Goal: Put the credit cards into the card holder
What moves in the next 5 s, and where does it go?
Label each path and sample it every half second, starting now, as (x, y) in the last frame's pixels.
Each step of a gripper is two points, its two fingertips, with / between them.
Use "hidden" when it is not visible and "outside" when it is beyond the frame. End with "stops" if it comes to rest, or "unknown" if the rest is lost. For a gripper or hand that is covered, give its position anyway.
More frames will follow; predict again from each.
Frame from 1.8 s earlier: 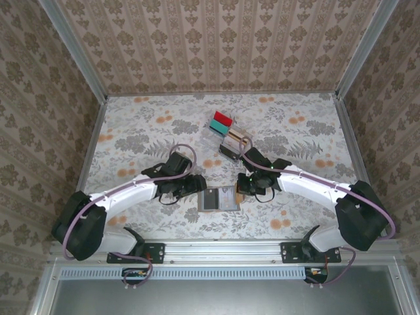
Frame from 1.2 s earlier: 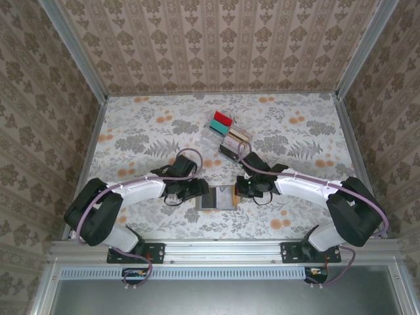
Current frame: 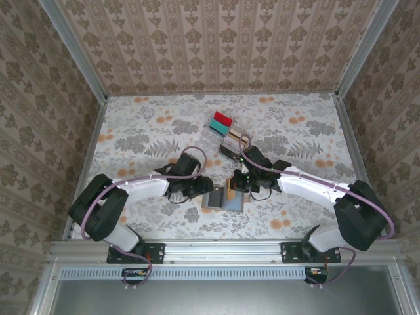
orange credit card: (231, 188) (231, 188) (235, 188) (237, 185) (227, 194) (224, 195) (222, 197) (218, 195) (221, 197) (217, 198) (217, 199)
robot's right gripper: (231, 186)/(232, 186) (231, 186)/(231, 186) (235, 186)/(235, 186) (238, 184)/(238, 184) (228, 193)/(228, 193) (225, 195)/(225, 195) (224, 196)/(224, 197) (220, 195)/(220, 195) (224, 197)/(225, 197) (220, 198)/(220, 198) (217, 197)/(220, 199)

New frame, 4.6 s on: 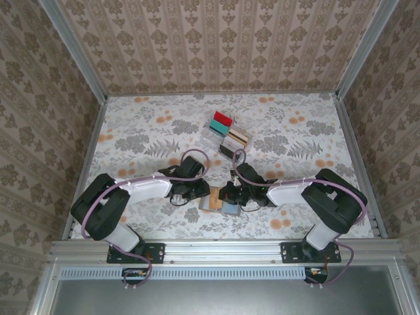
grey card holder wallet: (220, 201) (222, 201) (224, 202) (230, 202) (229, 202) (228, 201) stops
robot's left gripper: (202, 194)/(207, 192) (202, 194)/(207, 192) (204, 195)/(209, 194) (204, 195)/(209, 194) (206, 195)/(212, 193) (207, 197)/(213, 195) (204, 196)/(210, 195) (191, 183)/(201, 179) (189, 175)/(200, 169) stops
robot's right gripper: (218, 198)/(219, 198) (218, 198)/(222, 199) (218, 197)/(224, 199) (221, 197)/(233, 199) (226, 200)/(233, 201) (221, 200)/(227, 201) (218, 199)/(225, 200) (231, 157)/(241, 156) (225, 153)/(233, 149) (232, 142)/(245, 137) (236, 128)/(249, 130)

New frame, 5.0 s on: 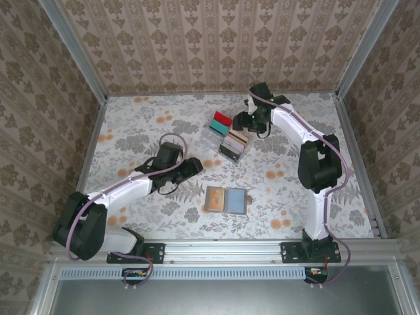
black credit card: (228, 153) (224, 155) (220, 156) (219, 157) hidden hidden hidden hidden hidden (220, 156) (225, 158)
pale pink credit card: (232, 144) (229, 148) (225, 150) hidden hidden hidden hidden hidden hidden hidden (232, 144)
robot's left gripper: (188, 173)/(200, 167) (188, 173)/(199, 167) (182, 172)/(194, 165) (175, 177)/(188, 169) (173, 178)/(186, 169) (173, 178)/(186, 169) (173, 178)/(186, 169) (173, 178)/(186, 169) (173, 178)/(187, 170) (179, 173)/(192, 165) (203, 162)/(211, 156)
robot's right gripper: (235, 128)/(249, 130) (230, 140)/(241, 142) (222, 139)/(231, 137) (215, 156)/(222, 151) (217, 157)/(223, 151) (220, 155)/(224, 149) (222, 152)/(224, 149) (224, 151)/(225, 148) (224, 149)/(224, 149) (229, 149)/(229, 149) (226, 160)/(226, 160)

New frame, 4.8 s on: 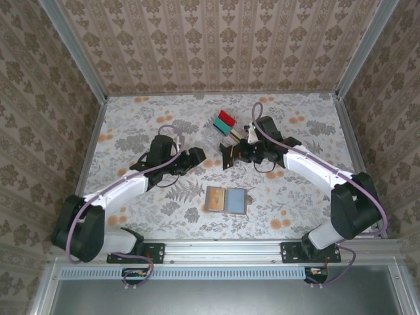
black credit card: (228, 157) (221, 159) (216, 161) (216, 172) (219, 193) (223, 196) (224, 198) (226, 199) stops
robot's left gripper: (195, 164)/(205, 157) (207, 161)/(213, 155) (211, 159)/(212, 158) (211, 169)/(211, 169) (215, 189)/(216, 189) (219, 193)/(219, 193) (220, 195)/(220, 195) (221, 197)/(221, 197) (219, 198)/(220, 198) (220, 200)/(223, 199) (220, 200)/(226, 199)
robot's right gripper: (232, 155)/(232, 155) (223, 158)/(223, 158) (222, 158)/(222, 158) (224, 176)/(227, 178) (238, 196)/(240, 197) (244, 199)/(246, 200) stops

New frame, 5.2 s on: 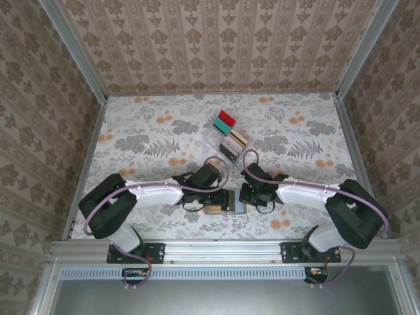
robot's left gripper: (221, 200)/(227, 200) (223, 199)/(231, 199) (225, 200)/(235, 200) (225, 200)/(235, 200) (219, 199)/(230, 199) (222, 200)/(229, 199) (216, 198)/(225, 198) (201, 172)/(212, 169) (193, 167)/(205, 162) stops
robot's right gripper: (243, 199)/(245, 200) (242, 199)/(245, 199) (242, 199)/(244, 200) (240, 198)/(242, 199) (240, 198)/(242, 199) (240, 198)/(242, 199) (239, 197)/(242, 198) (237, 163)/(245, 164) (231, 144)/(238, 141) stops

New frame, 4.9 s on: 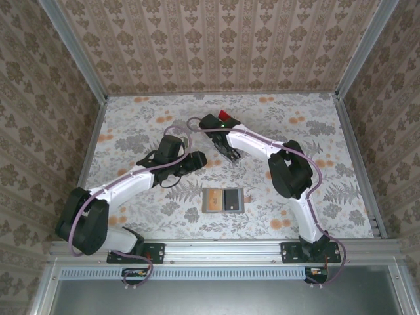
pale pink credit card: hidden hidden hidden (223, 146) (229, 143) (227, 150) (220, 147) (220, 146) (223, 153) (238, 187) (245, 194)
robot's left gripper: (192, 166)/(204, 161) (193, 167)/(205, 161) (193, 167)/(205, 162) (193, 168)/(205, 162) (193, 168)/(206, 162) (206, 156)/(215, 149) (215, 146)/(217, 144) (215, 142)/(216, 142) (215, 148)/(218, 144) (198, 179)/(209, 174) (198, 193)/(209, 190)
robot's right gripper: (232, 146)/(238, 141) (234, 142)/(237, 139) (234, 141)/(237, 139) (234, 140)/(235, 140) (237, 141)/(237, 141) (232, 149)/(232, 149) (225, 148)/(225, 148) (224, 147)/(225, 148) (225, 148)/(225, 149) (239, 185)/(239, 186) (245, 195)/(245, 196)

